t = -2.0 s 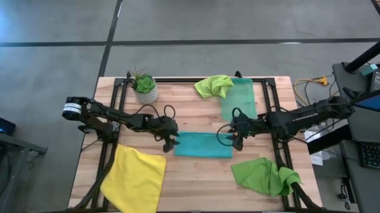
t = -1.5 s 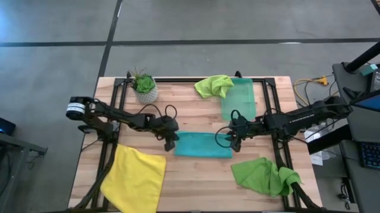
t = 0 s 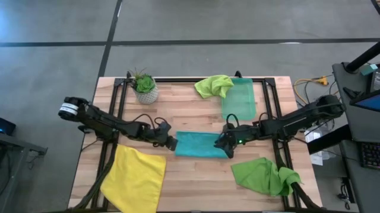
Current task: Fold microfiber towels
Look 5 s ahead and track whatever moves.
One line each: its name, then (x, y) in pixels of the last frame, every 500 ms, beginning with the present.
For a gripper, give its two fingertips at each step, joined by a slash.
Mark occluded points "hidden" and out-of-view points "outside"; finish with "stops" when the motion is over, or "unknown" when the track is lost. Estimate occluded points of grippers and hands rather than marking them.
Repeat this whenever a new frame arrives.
robot's left gripper: (177, 142)/(177, 142) (176, 147)/(177, 147) (173, 143)/(178, 145) (177, 148)/(181, 150) (177, 149)/(179, 150) (177, 150)/(178, 150) (167, 149)/(168, 150) (161, 148)/(162, 148) (166, 148)/(166, 149) (172, 150)/(171, 155) (176, 152)/(174, 159)
robot's right gripper: (213, 146)/(214, 143) (210, 152)/(210, 150) (203, 150)/(203, 148) (203, 150)/(203, 147) (204, 151)/(204, 149) (193, 159)/(194, 157) (183, 164)/(183, 158) (183, 159)/(183, 157) (179, 153)/(179, 153) stops

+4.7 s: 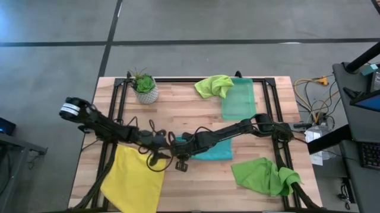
teal microfiber towel: (204, 147) (203, 148) (202, 148) (201, 149) (199, 150) (198, 151) (196, 152) (194, 152) (193, 150) (193, 152) (195, 155)
robot's left gripper: (173, 151)/(172, 158) (180, 149)/(178, 157) (179, 154)/(178, 161) (178, 155)/(178, 160) (177, 157)/(177, 157) (177, 158)/(177, 158) (175, 159)/(175, 159) (172, 162)/(172, 162) (174, 163)/(174, 163) (179, 161)/(179, 161) (181, 163)/(181, 163)
robot's right gripper: (178, 155)/(178, 155) (177, 155)/(177, 155) (178, 155)/(178, 155) (174, 153)/(174, 153) (175, 153)/(175, 153) (188, 159)/(188, 159) (193, 165)/(193, 165) (209, 153)/(209, 153) (205, 142)/(205, 142) (197, 158)/(197, 158) (195, 165)/(195, 165)

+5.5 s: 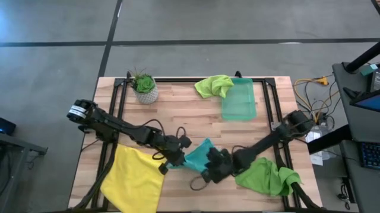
teal microfiber towel: (196, 158) (202, 159) (207, 159) (213, 155) (217, 150) (220, 144) (224, 138) (224, 132) (223, 131) (222, 134) (216, 147)
robot's left gripper: (187, 166)/(187, 166) (196, 168)/(196, 168) (208, 163)/(208, 163) (217, 153)/(217, 153) (225, 145)/(225, 145) (228, 137)/(228, 137) (227, 128)/(227, 128) (226, 115)/(223, 119) (217, 107)/(215, 114) (216, 130)/(216, 130) (204, 136)/(204, 136)
robot's right gripper: (206, 165)/(206, 165) (222, 181)/(222, 181) (229, 183)/(229, 183) (233, 181)/(233, 181) (237, 174)/(237, 174) (237, 174)/(237, 174) (237, 176)/(237, 176) (237, 176)/(237, 176) (236, 171)/(236, 171) (237, 161)/(237, 161) (238, 155)/(238, 155)

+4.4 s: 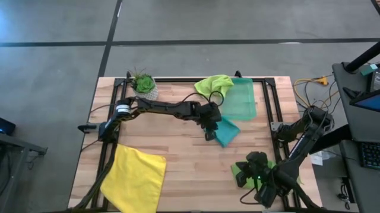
teal microfiber towel: (223, 131) (217, 144) (211, 157) (211, 157) (211, 157) (208, 158) (200, 159) (196, 160) stops
robot's left gripper: (217, 127)/(217, 129) (206, 133)/(206, 133) (202, 156)/(202, 156) (212, 150)/(212, 150) (211, 140)/(211, 140) (197, 151)/(197, 151) (186, 140)/(186, 140) (181, 147)/(181, 147) (179, 152)/(179, 152) (178, 159)/(178, 159) (179, 160)/(179, 160)
robot's right gripper: (236, 162)/(236, 162) (238, 157)/(238, 157) (234, 148)/(234, 148) (224, 158)/(224, 158) (224, 158)/(224, 158) (222, 146)/(222, 146) (220, 152)/(220, 152) (211, 166)/(216, 168) (207, 162)/(214, 165) (205, 155)/(211, 157) (204, 152)/(209, 153)

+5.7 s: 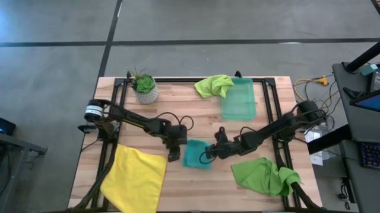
teal microfiber towel: (198, 154) (221, 120) (230, 104) (233, 103) (236, 104) stops
robot's left gripper: (180, 155)/(180, 155) (182, 151)/(182, 151) (185, 149)/(185, 149) (191, 145)/(191, 145) stops
robot's right gripper: (207, 150)/(207, 150) (224, 117)/(224, 117) (234, 98)/(234, 98) (241, 102)/(241, 102) (242, 102)/(242, 102) (243, 102)/(244, 101) (243, 90)/(247, 88) (241, 103)/(242, 103) (242, 112)/(242, 112) (241, 106)/(241, 106) (250, 148)/(250, 148)

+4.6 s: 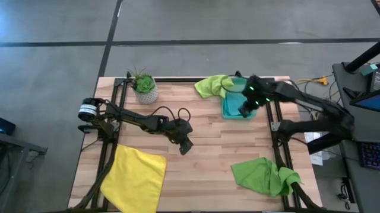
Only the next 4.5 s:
green microfiber towel: (265, 177) (265, 177) (265, 177) (265, 177) (265, 177) (265, 177) (265, 177) (248, 161) (217, 128) (207, 109)
robot's left gripper: (193, 145)/(193, 145) (193, 146)/(193, 146) (193, 146)/(193, 146) (192, 150)/(192, 150) (192, 151)/(192, 151) (191, 153)/(191, 153) (191, 152)/(191, 152) (194, 152)/(194, 152) (199, 137)/(199, 137) (187, 104)/(187, 105)
robot's right gripper: (241, 110)/(241, 110) (248, 152)/(248, 152) (236, 172)/(236, 170) (232, 169)/(232, 163) (235, 167)/(235, 162) (235, 170)/(234, 164) (235, 167)/(235, 167) (220, 144)/(220, 144) (215, 94)/(215, 94) (217, 79)/(217, 79)

